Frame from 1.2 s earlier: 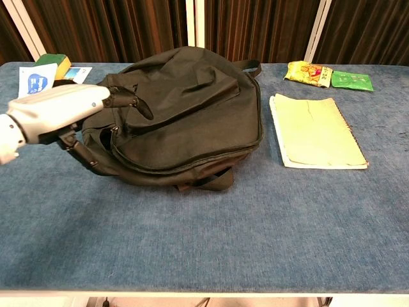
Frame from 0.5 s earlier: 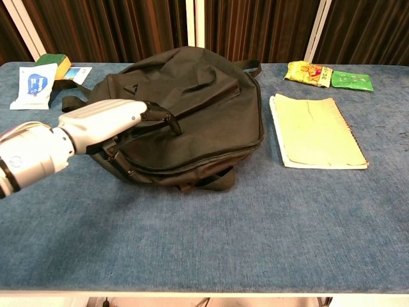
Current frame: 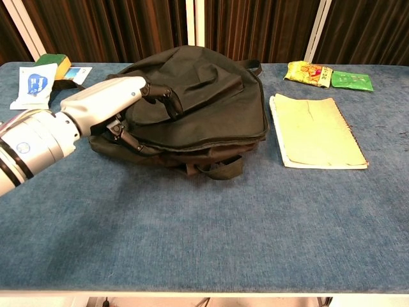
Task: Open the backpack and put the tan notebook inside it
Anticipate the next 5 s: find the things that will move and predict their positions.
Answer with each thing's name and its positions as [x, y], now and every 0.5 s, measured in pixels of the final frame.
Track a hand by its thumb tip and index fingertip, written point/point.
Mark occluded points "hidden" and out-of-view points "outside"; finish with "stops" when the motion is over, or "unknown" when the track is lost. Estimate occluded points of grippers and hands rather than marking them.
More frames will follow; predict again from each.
black backpack: [180, 110] [179, 113] [177, 114] [161, 119] [153, 120] [156, 119] [157, 119] [157, 119] [157, 119] [156, 118] [152, 114]
tan spiral notebook: [316, 132] [316, 132] [316, 132] [316, 132] [316, 132] [316, 132] [309, 132] [298, 131] [289, 129] [278, 123] [262, 114]
left robot hand: [161, 152]/[181, 114] [167, 129]/[182, 111] [164, 106]/[167, 94] [109, 61]/[110, 43] [102, 35]/[100, 22] [115, 39]/[113, 32] [113, 46]/[111, 39] [111, 47]/[110, 40] [109, 47]/[109, 40] [108, 45]/[108, 39] [105, 40]/[104, 35]
right robot hand: outside outside outside outside outside [394, 146]/[349, 90] [365, 150]/[320, 98] [340, 154]/[295, 102] [325, 150]/[284, 104] [304, 137]/[270, 103] [282, 123]/[256, 98]

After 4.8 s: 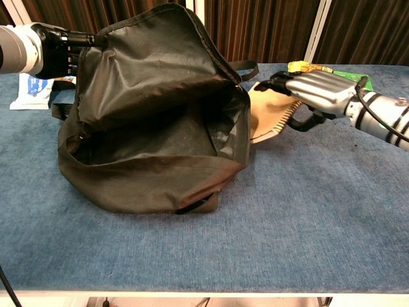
black backpack: [154, 115] [150, 112] [151, 114] [151, 112] [151, 107] [151, 106] [152, 106] [152, 106] [153, 111] [154, 125] [155, 133]
tan spiral notebook: [263, 114] [259, 113] [268, 114] [314, 100] [275, 100] [171, 113] [162, 114] [165, 122] [166, 123] [166, 123] hidden
left robot hand: [107, 41]/[106, 35] [102, 40]/[102, 34] [105, 38]/[104, 33] [112, 22]/[111, 17] [118, 2]/[115, 0] [116, 0]/[114, 0] [106, 0]/[105, 0] [99, 2]/[98, 0] [99, 16]/[99, 7] [104, 59]/[113, 39] [73, 109]/[105, 55]
right robot hand: [287, 121]/[254, 89] [275, 127]/[258, 111] [284, 129]/[281, 119] [346, 116]/[340, 100] [361, 119]/[333, 96] [224, 126]/[213, 107] [194, 122]/[187, 110] [190, 132]/[176, 108] [226, 135]/[188, 56] [371, 114]/[336, 26] outside

